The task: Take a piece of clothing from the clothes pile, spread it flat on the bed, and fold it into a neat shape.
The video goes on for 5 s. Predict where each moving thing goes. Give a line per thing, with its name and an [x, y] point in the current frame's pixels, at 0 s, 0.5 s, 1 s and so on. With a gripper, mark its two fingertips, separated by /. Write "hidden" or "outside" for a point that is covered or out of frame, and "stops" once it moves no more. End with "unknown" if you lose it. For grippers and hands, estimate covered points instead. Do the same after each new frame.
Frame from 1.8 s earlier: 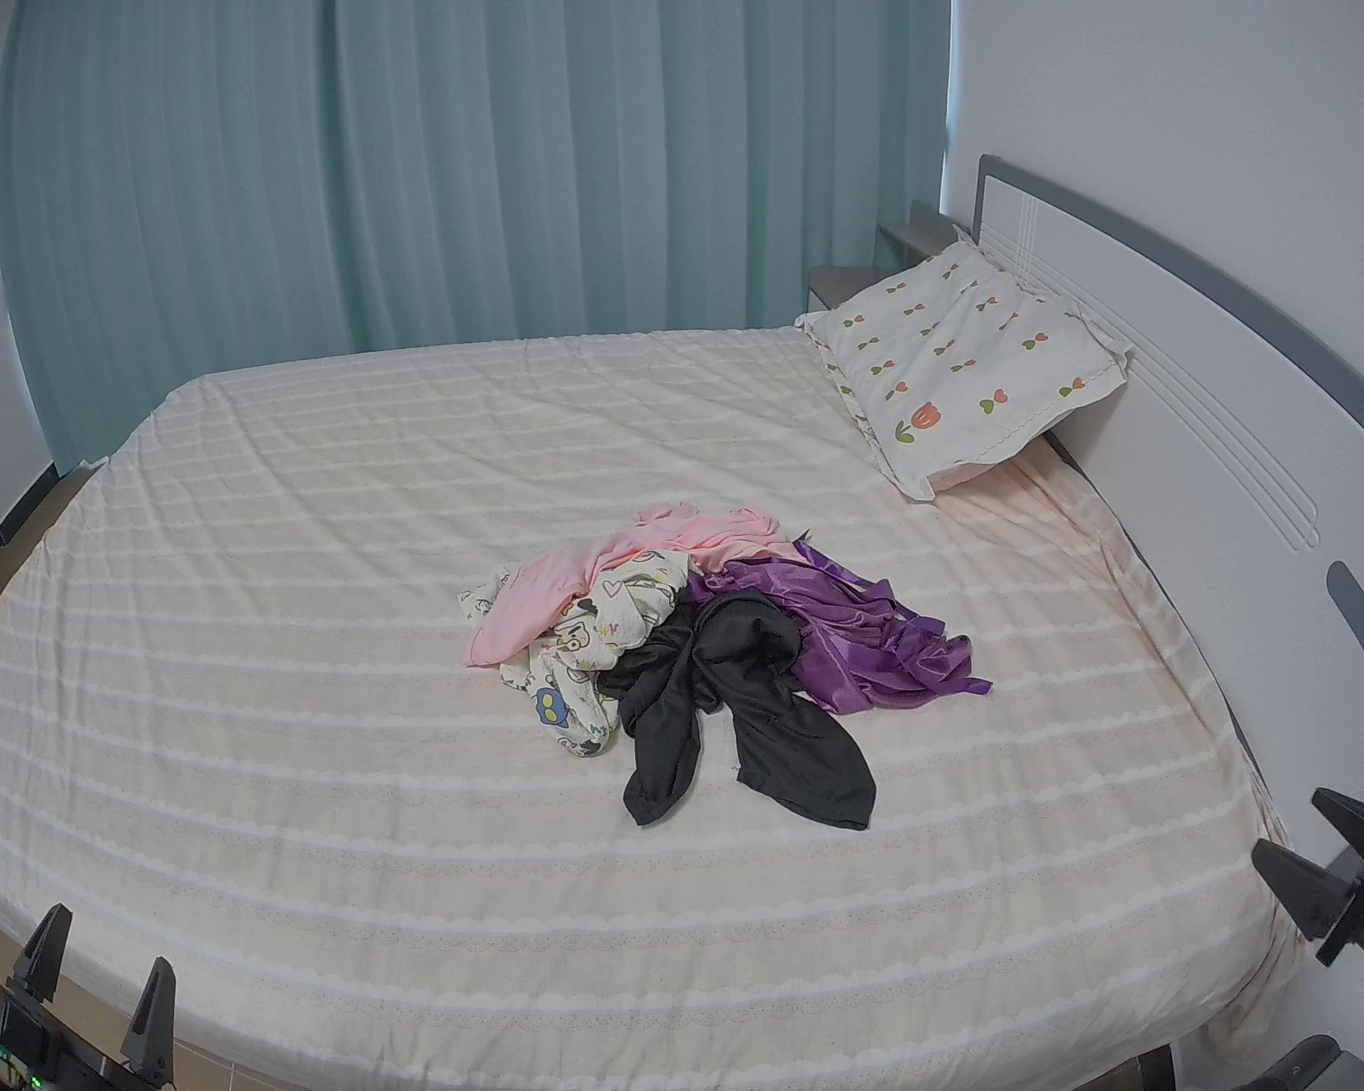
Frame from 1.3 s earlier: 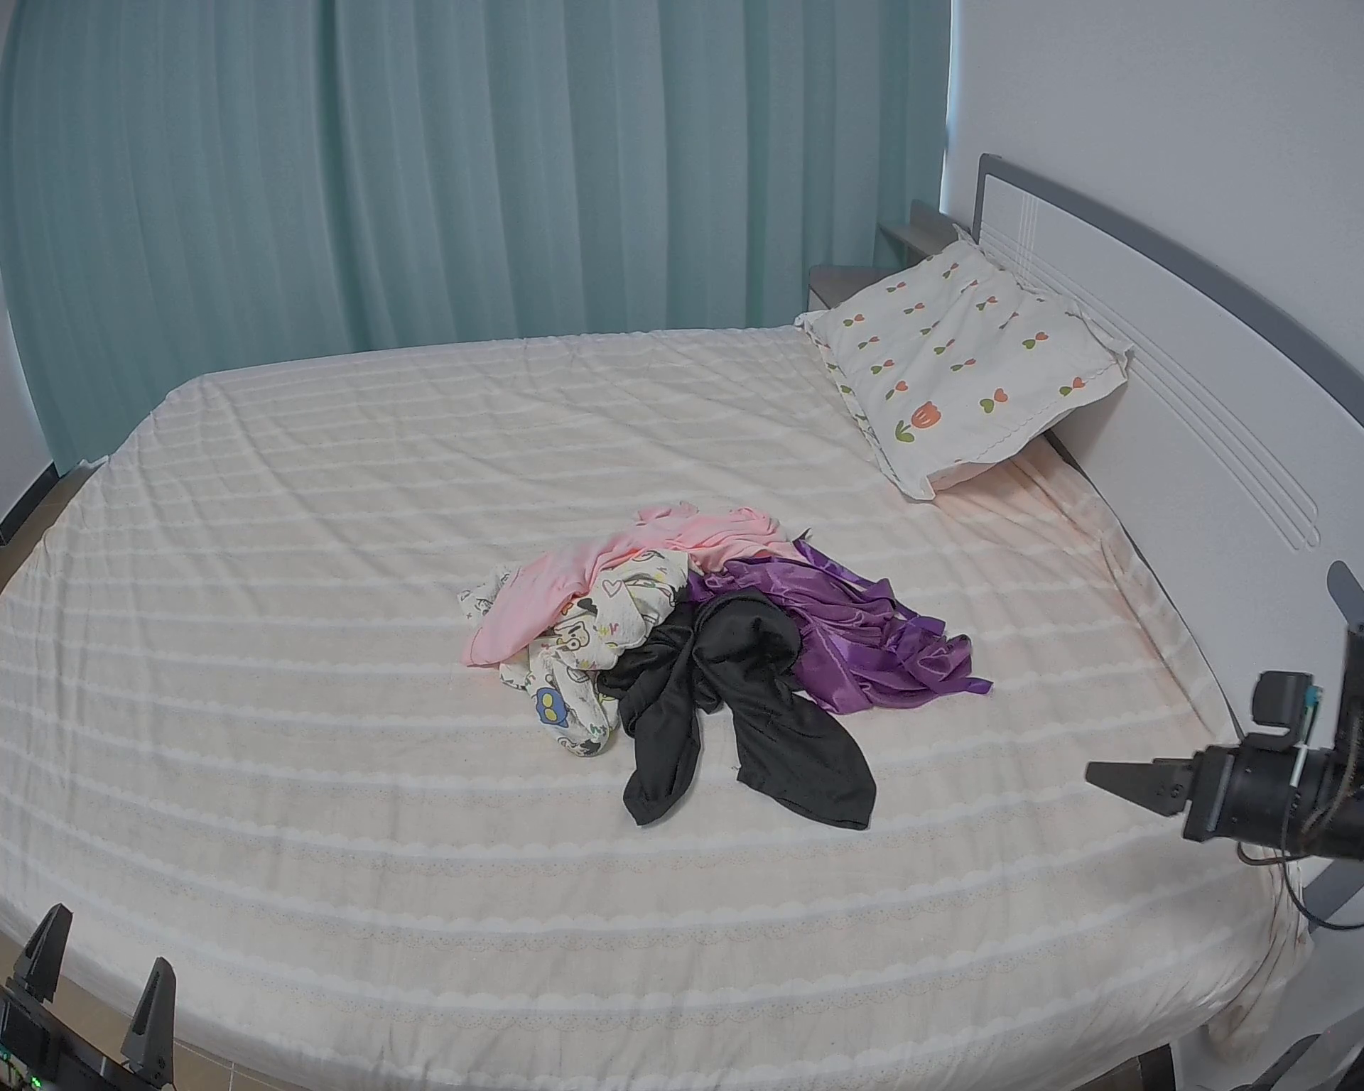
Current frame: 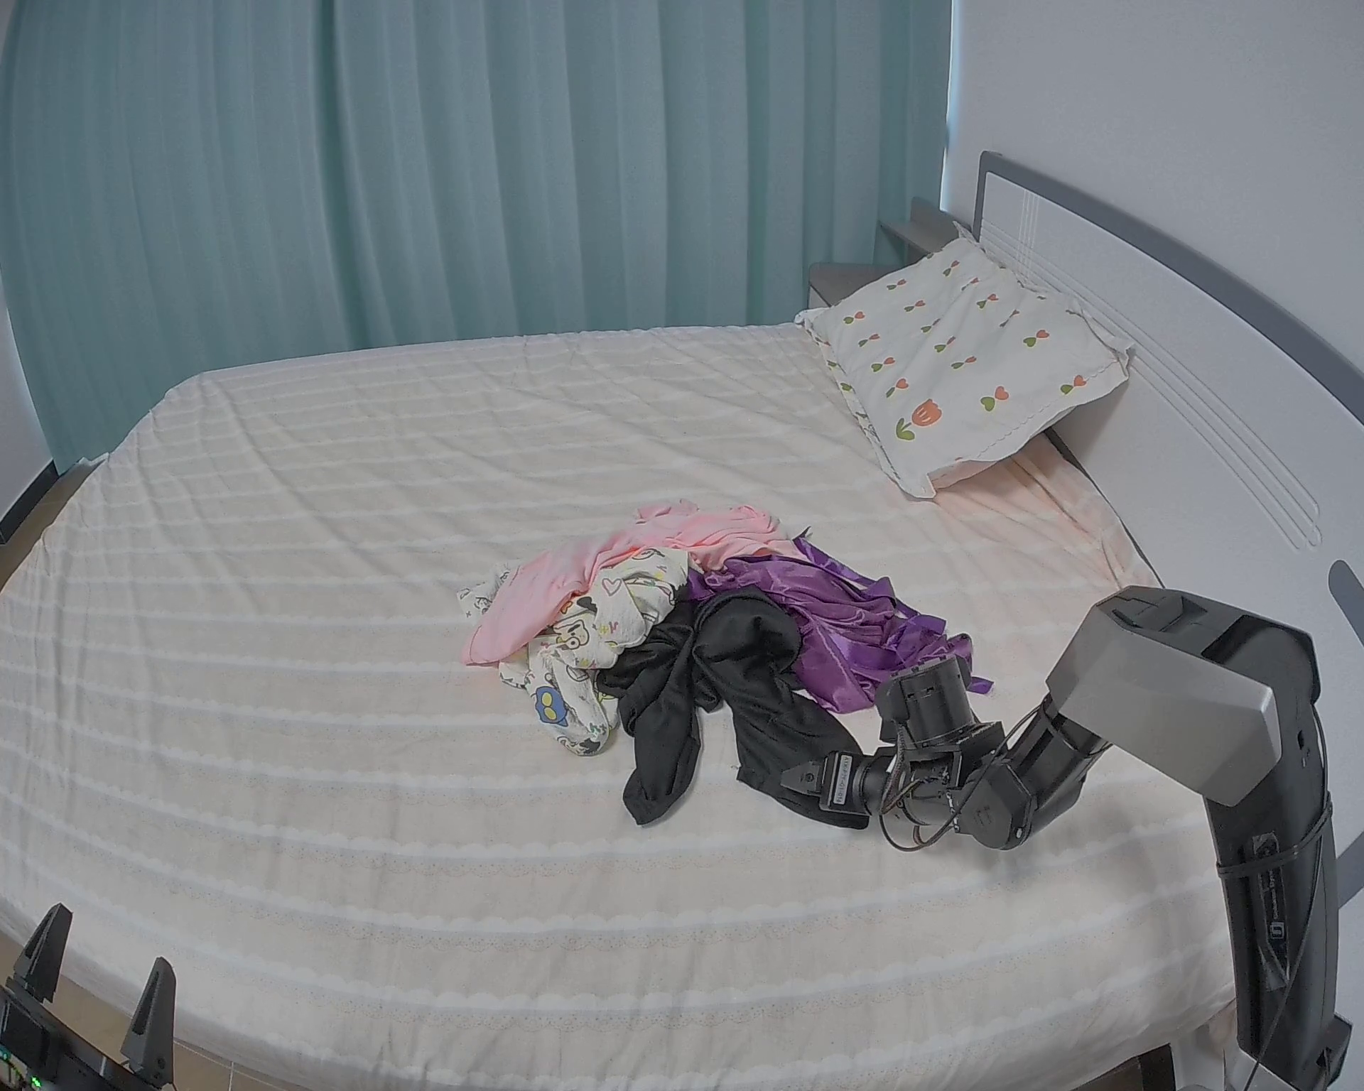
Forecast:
black T-shirt: [737, 705] [732, 702] [729, 703] [748, 720] [768, 735] [787, 748] stops
robot's left gripper: [65, 909]/[161, 960] [65, 909]/[162, 960] [65, 909]/[161, 960] [65, 909]/[161, 960] [65, 909]/[161, 960] [65, 909]/[162, 960] [68, 906]/[170, 968] [59, 832]/[158, 909] [239, 794]/[339, 845] [456, 806]/[566, 808] [626, 799]/[725, 786]
robot's right gripper: [789, 775]/[870, 789] [749, 760]/[816, 769] [789, 770]/[794, 771] [869, 805]/[874, 807] [977, 823]/[981, 826] [976, 819]/[979, 822] [980, 829]/[983, 833] [978, 831]/[981, 834] [976, 832]/[979, 835] stops

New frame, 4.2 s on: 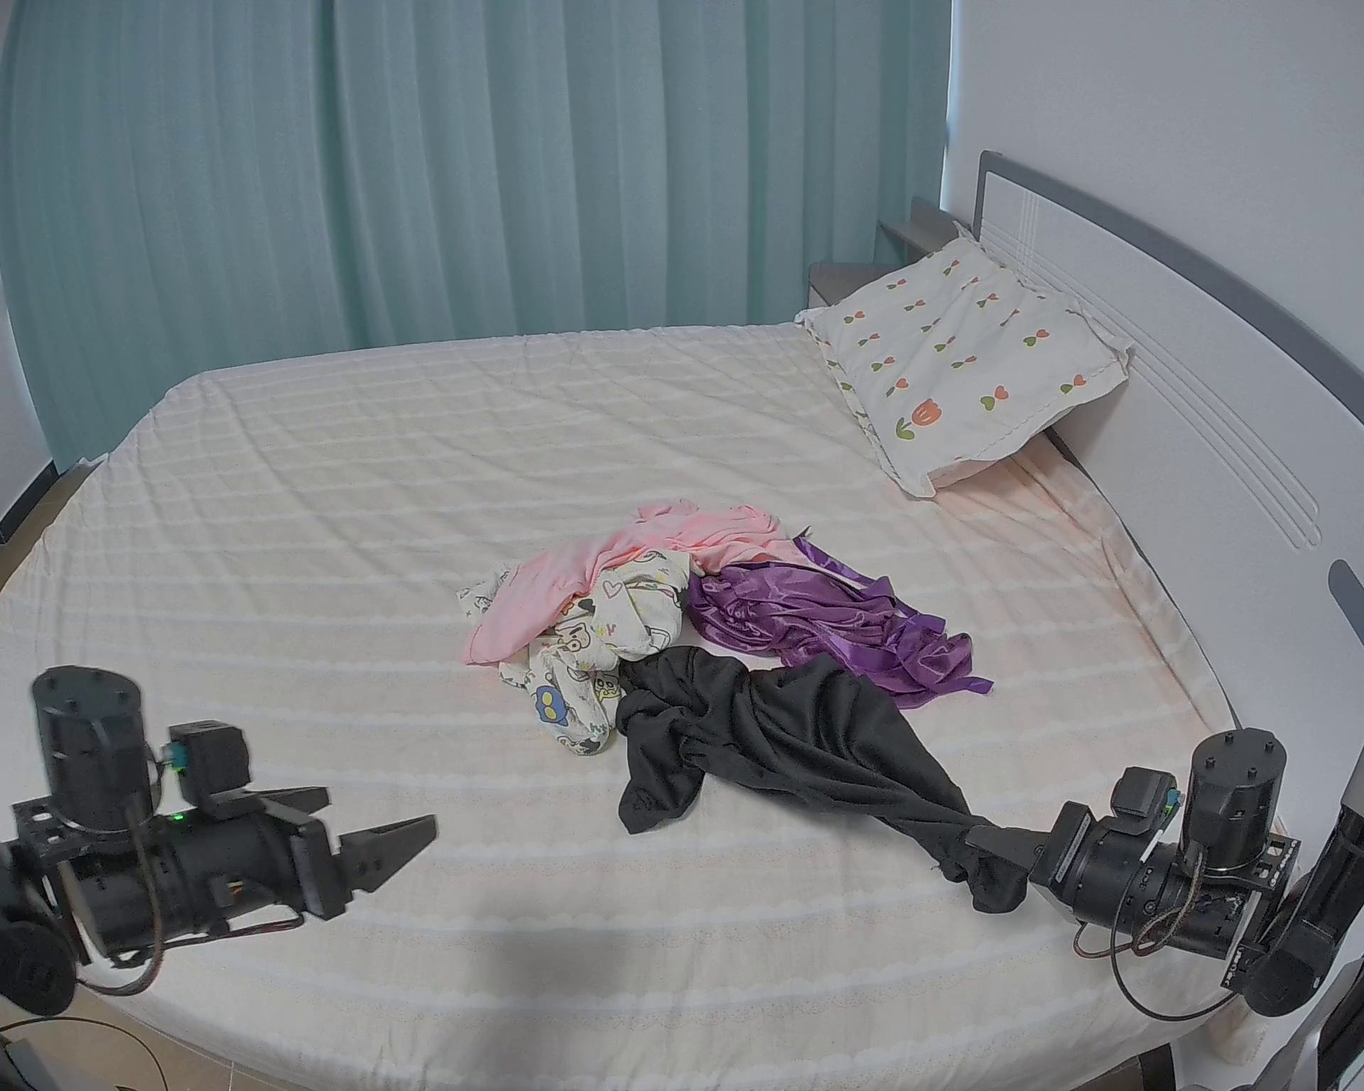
black T-shirt: [791, 752] [791, 754] [789, 754] [787, 754] [785, 750] [800, 701] [800, 705] [783, 766] [772, 771] [762, 762] [757, 756]
robot's left gripper: [322, 794]/[427, 823] [543, 811]/[651, 803] [629, 802]/[725, 788] [609, 776]/[703, 760] [646, 788]/[652, 786] [622, 695]/[629, 691] [554, 579]/[560, 574] [546, 686]/[552, 682] [547, 737]/[553, 733] [548, 740]/[554, 736] [537, 733]/[543, 729]
robot's right gripper: [974, 832]/[978, 836] [972, 834]/[975, 837] [965, 833]/[968, 837] [962, 837]/[965, 840] [961, 839]/[964, 842] [949, 694]/[952, 697] [984, 508]/[986, 511] [936, 681]/[939, 685] [937, 699]/[940, 702] [936, 698]/[939, 701] [942, 688]/[945, 691]

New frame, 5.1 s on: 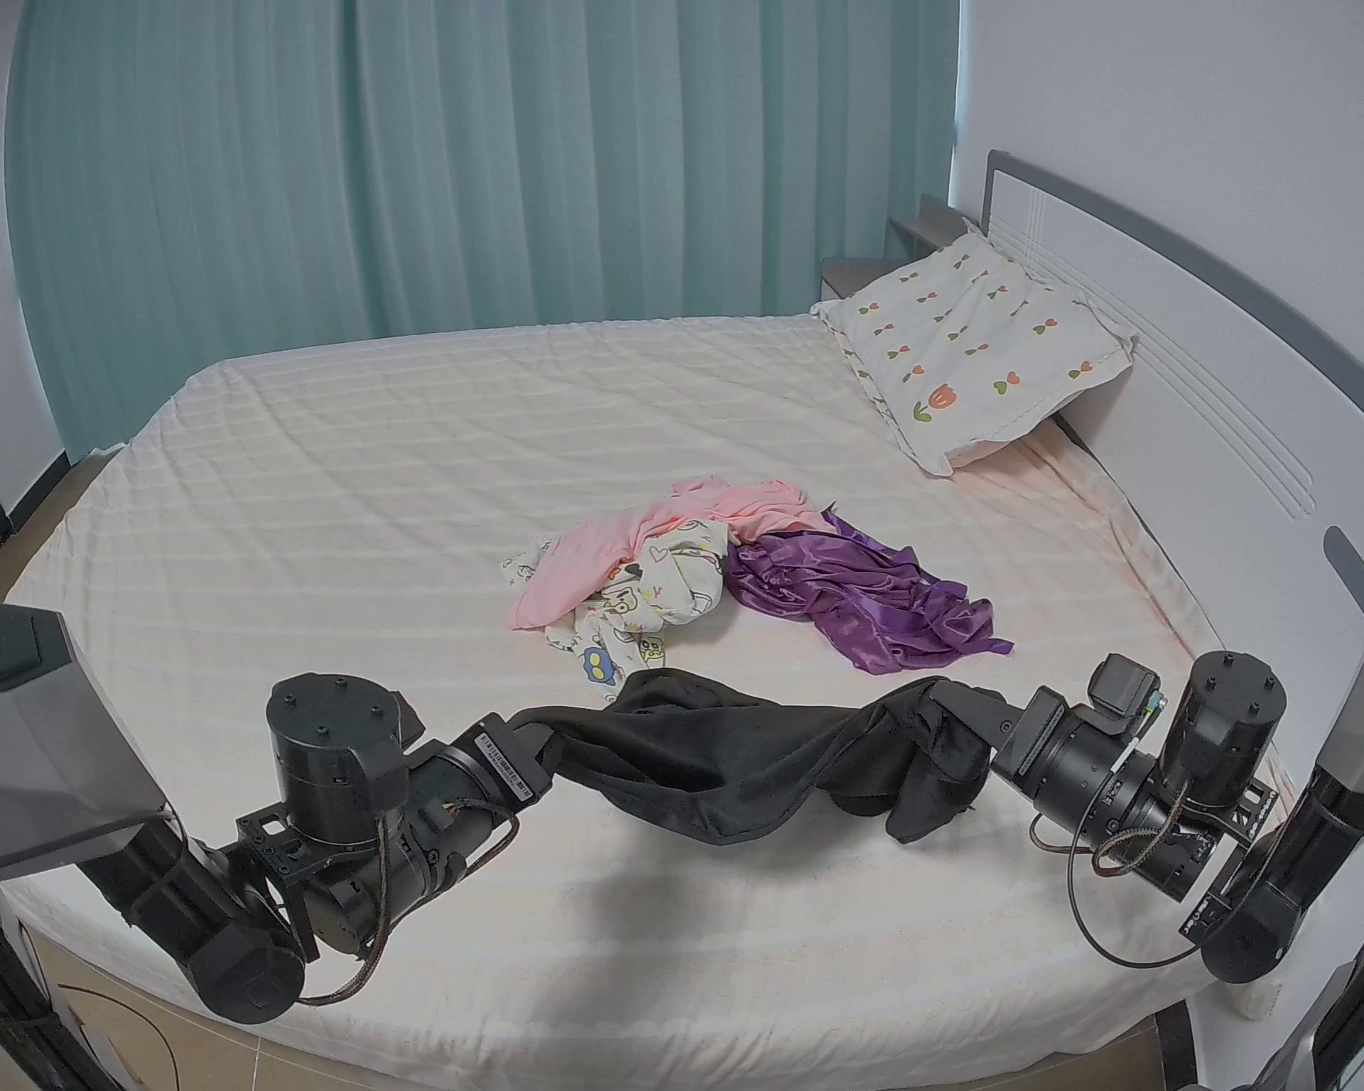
black T-shirt: [757, 756] [758, 764] [760, 771] [762, 775] [764, 778] [767, 780] [759, 791] [806, 782] [842, 710] [826, 595] [778, 574]
robot's left gripper: [537, 732]/[542, 728] [535, 727]/[541, 723] [538, 729]/[544, 725] [538, 732]/[544, 727] [538, 733]/[544, 729] [538, 735]/[544, 731] [546, 749]/[552, 745] [564, 757]/[570, 753] [530, 679]/[536, 675] [467, 521]/[473, 515] [468, 442]/[473, 436]
robot's right gripper: [940, 688]/[944, 691] [928, 695]/[931, 698] [920, 697]/[923, 700] [920, 695]/[923, 698] [922, 693]/[925, 696] [921, 695]/[924, 698] [925, 720]/[928, 723] [943, 746]/[945, 748] [1073, 577]/[1072, 580] [1160, 162]/[1160, 171] [1027, 263]/[1029, 270]

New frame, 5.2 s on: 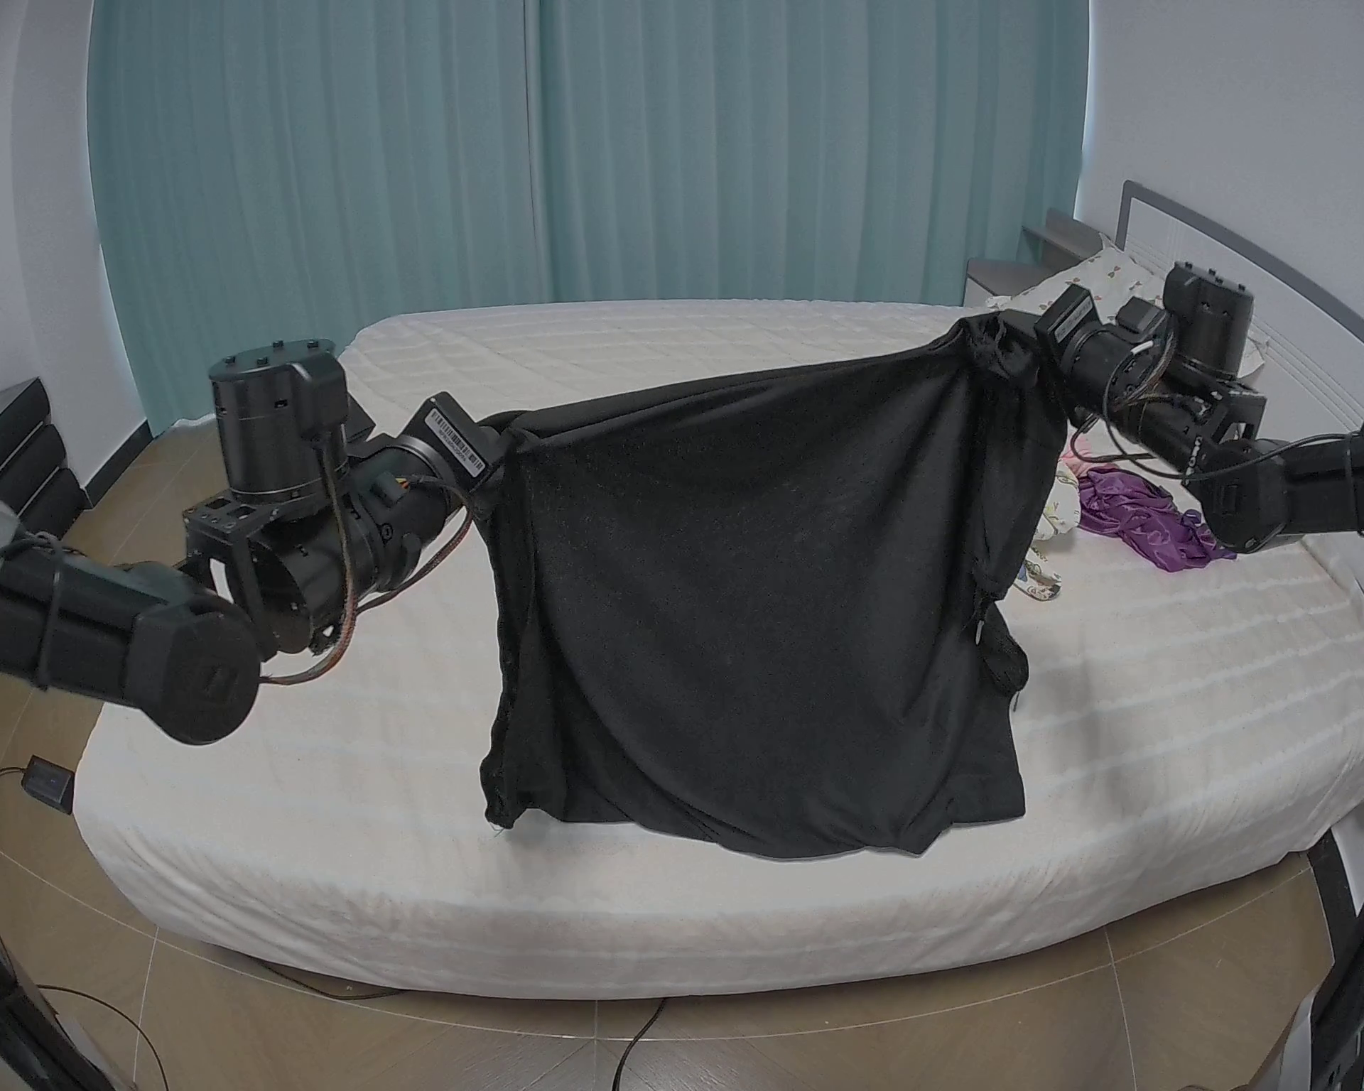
black T-shirt: [759, 599] [762, 663] [765, 727] [767, 779] [765, 784] [765, 782] [767, 770] [767, 760] [767, 759] [766, 762] [760, 768]
robot's left gripper: [483, 445]/[489, 439] [509, 507]/[514, 501] [520, 554]/[530, 546] [470, 602]/[534, 541] [448, 646]/[512, 587] [439, 727]/[506, 666] [440, 809]/[505, 747] [458, 883]/[535, 837] [473, 839]/[512, 821] [446, 857]/[451, 853] [419, 918]/[425, 915]
robot's right gripper: [1005, 319]/[1008, 324] [977, 389]/[980, 393] [957, 439]/[961, 444] [947, 472]/[999, 527] [963, 515]/[1011, 574] [989, 555]/[1036, 619] [1018, 713]/[1071, 777] [1020, 803]/[1070, 868] [1009, 835]/[1067, 889] [1006, 863]/[1067, 910] [996, 846]/[1054, 893]

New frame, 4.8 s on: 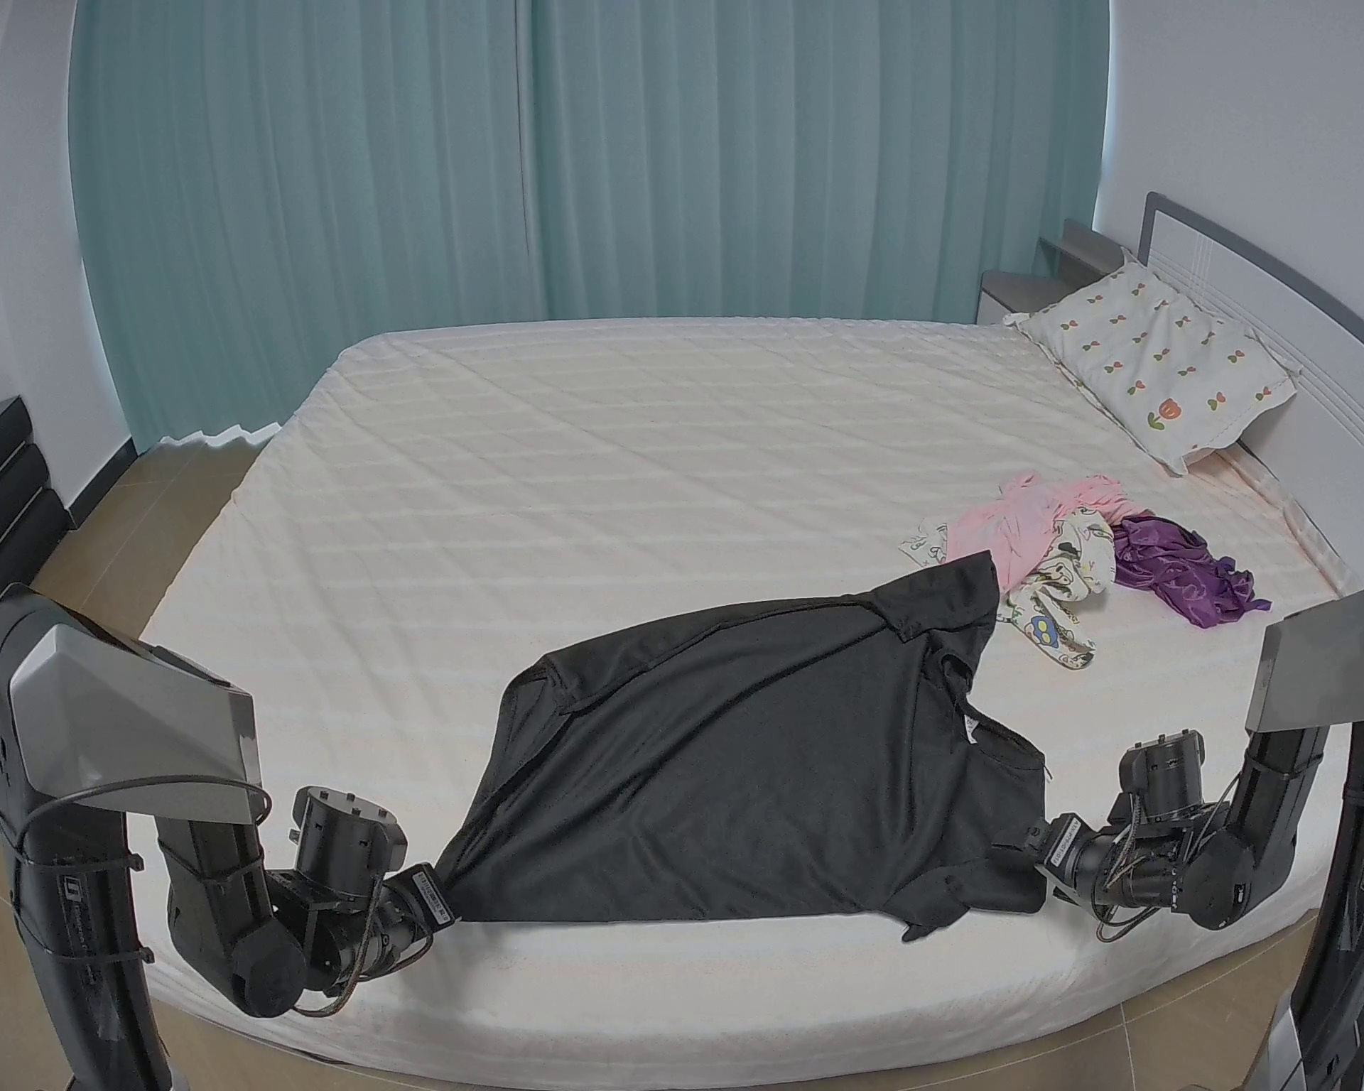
black T-shirt: [763, 767] [757, 769] [757, 737] [746, 729] [746, 729] [746, 729] [746, 730] [752, 741] [755, 780] [757, 811] [761, 827]
robot's left gripper: [426, 898]/[432, 895] [427, 894]/[432, 891] [428, 837]/[432, 833] [426, 846]/[431, 842] [426, 849]/[430, 845] [425, 849]/[430, 846] [425, 849]/[430, 845] [425, 851]/[429, 847] [392, 907]/[399, 905] [412, 1002]/[419, 1002] [373, 997]/[463, 1003]
robot's right gripper: [999, 838]/[1057, 887] [1017, 837]/[1025, 844] [1033, 713]/[1036, 716] [997, 666]/[1022, 695] [1015, 679]/[1058, 740] [935, 790]/[997, 833] [940, 778]/[972, 799] [983, 798]/[987, 801] [1046, 872]/[1050, 873] [1084, 938]/[1088, 939] [1052, 940]/[1118, 943]

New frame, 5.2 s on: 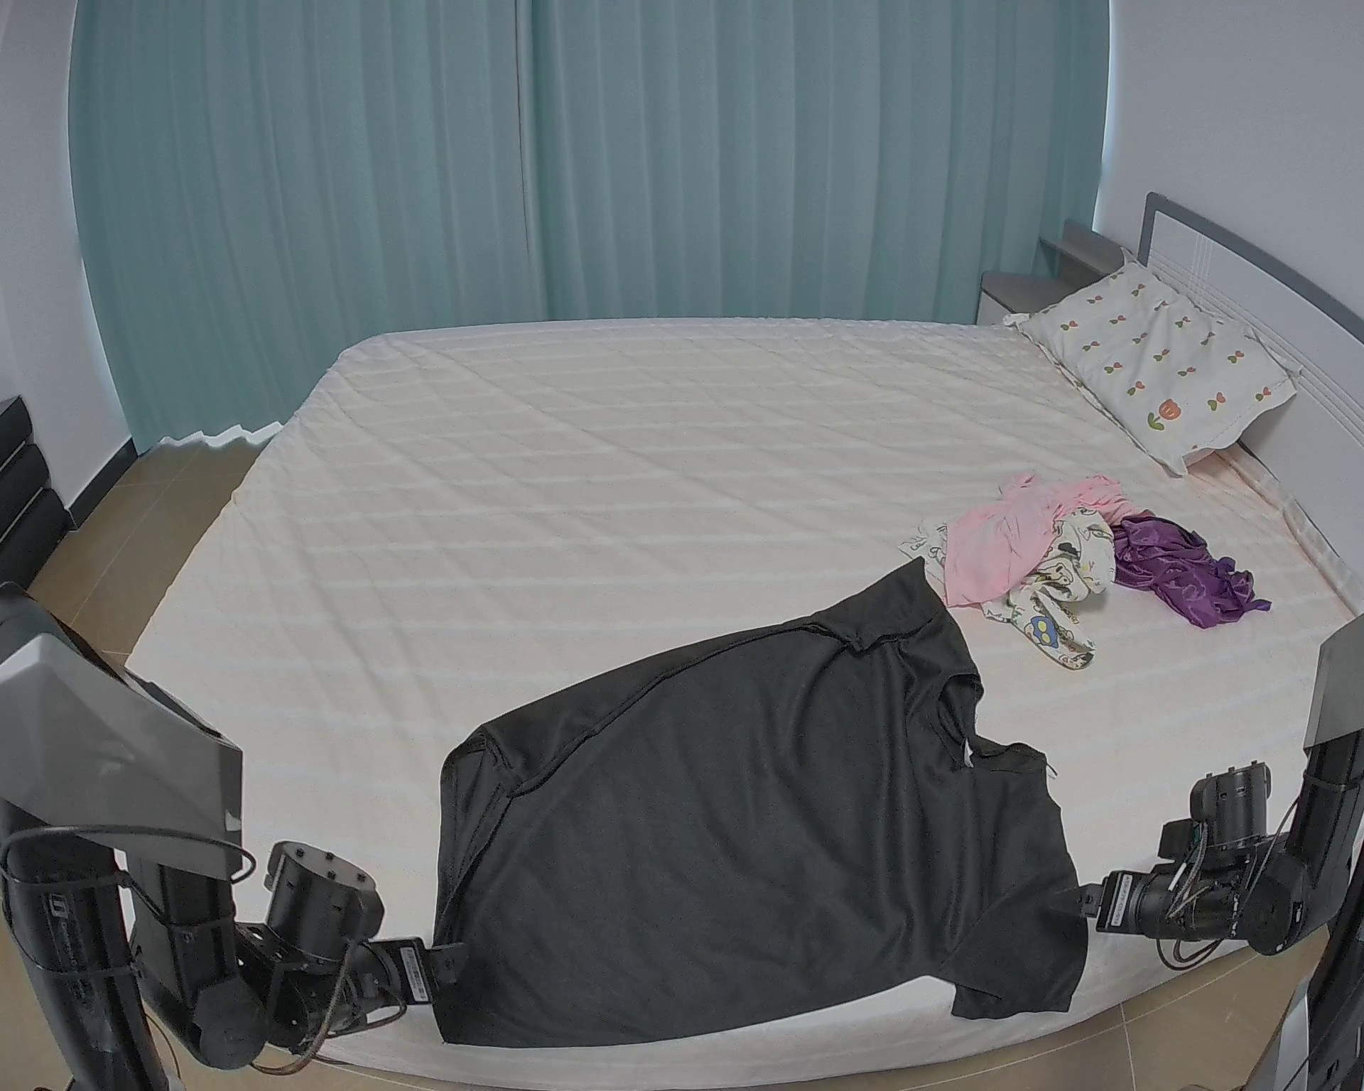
robot's left gripper: [358, 959]/[457, 954] [367, 799]/[444, 761] [438, 754]/[501, 692] [471, 762]/[538, 706] [481, 717]/[544, 660] [419, 653]/[453, 581] [424, 683]/[462, 612] [520, 723]/[572, 654] [540, 734]/[600, 674] [515, 721]/[580, 667] [450, 705]/[509, 647]
robot's right gripper: [1057, 899]/[1128, 908] [1050, 841]/[1111, 873] [1023, 814]/[1071, 870] [1017, 812]/[1063, 871] [1017, 807]/[1062, 866] [1015, 809]/[1059, 867] stops

